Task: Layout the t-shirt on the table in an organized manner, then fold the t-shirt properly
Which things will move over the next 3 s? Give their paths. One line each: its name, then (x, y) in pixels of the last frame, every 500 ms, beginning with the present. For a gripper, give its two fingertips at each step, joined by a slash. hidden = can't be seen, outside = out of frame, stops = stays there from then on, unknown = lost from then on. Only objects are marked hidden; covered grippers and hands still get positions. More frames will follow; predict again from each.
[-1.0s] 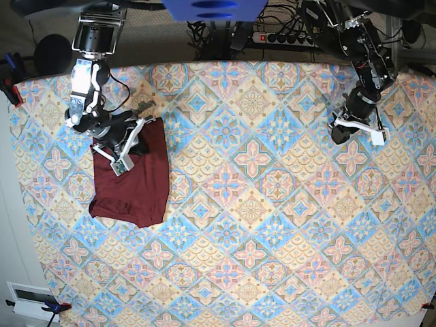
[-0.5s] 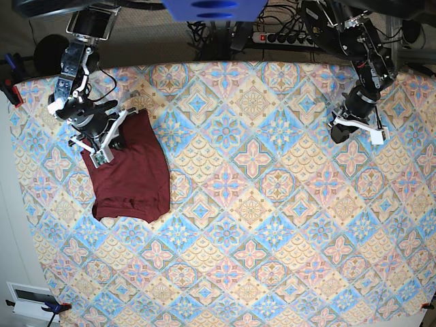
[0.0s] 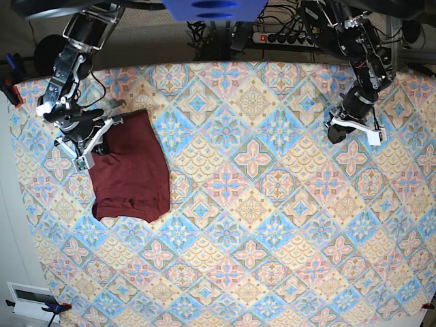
robot's left gripper: (331, 143)/(331, 143) (331, 143)/(331, 143) (332, 146)/(332, 147) (349, 97)/(348, 97) (363, 28)/(362, 28) (344, 13)/(343, 13) (301, 9)/(301, 9)
robot's right gripper: (106, 148)/(106, 148) (105, 140)/(105, 140) (82, 142)/(82, 142) (79, 98)/(79, 98) (79, 34)/(79, 34) outside (131, 6)/(131, 6)

